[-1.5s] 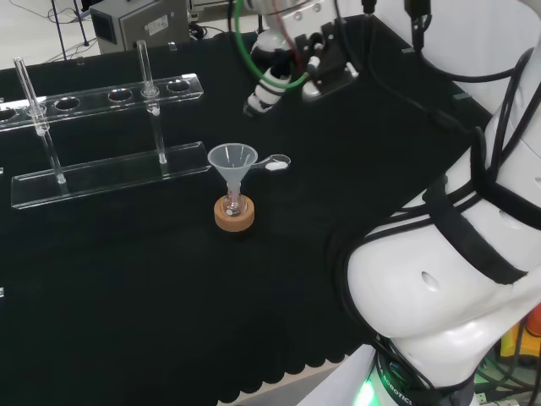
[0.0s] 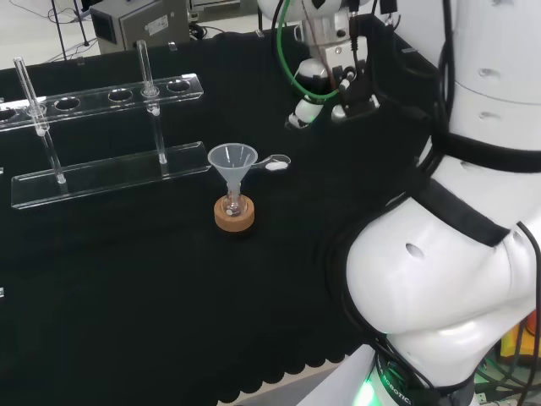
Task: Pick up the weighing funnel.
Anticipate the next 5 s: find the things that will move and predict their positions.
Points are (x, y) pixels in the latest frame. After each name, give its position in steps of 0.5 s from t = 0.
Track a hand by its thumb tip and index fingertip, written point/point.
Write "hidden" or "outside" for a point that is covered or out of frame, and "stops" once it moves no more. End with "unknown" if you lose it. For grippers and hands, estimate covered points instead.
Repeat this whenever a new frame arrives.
white and black robot hand: (289, 125)/(308, 100) (280, 146)/(297, 120) (277, 156)/(294, 130) (274, 167)/(290, 141) (273, 171)/(289, 146) (273, 173)/(288, 148) (272, 174)/(287, 151) (272, 176)/(286, 153) (271, 178)/(283, 156) (270, 178)/(280, 159) (270, 174)/(279, 156)

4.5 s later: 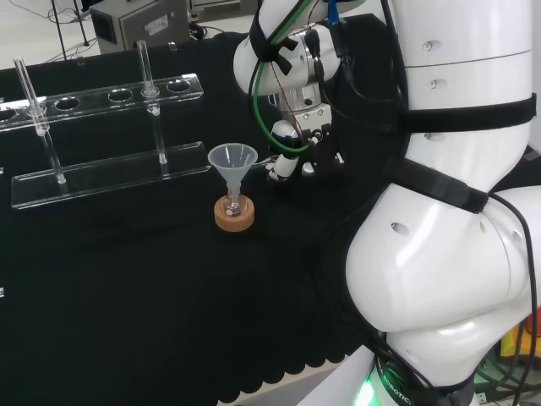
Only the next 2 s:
clear glass weighing funnel with white powder: (267, 162) (267, 159) (266, 156) (272, 135) (281, 115)
white and black robot hand: (270, 178)/(280, 159) (270, 174)/(279, 156) (270, 169)/(279, 153) (276, 146)/(285, 131) (287, 128)/(294, 111)

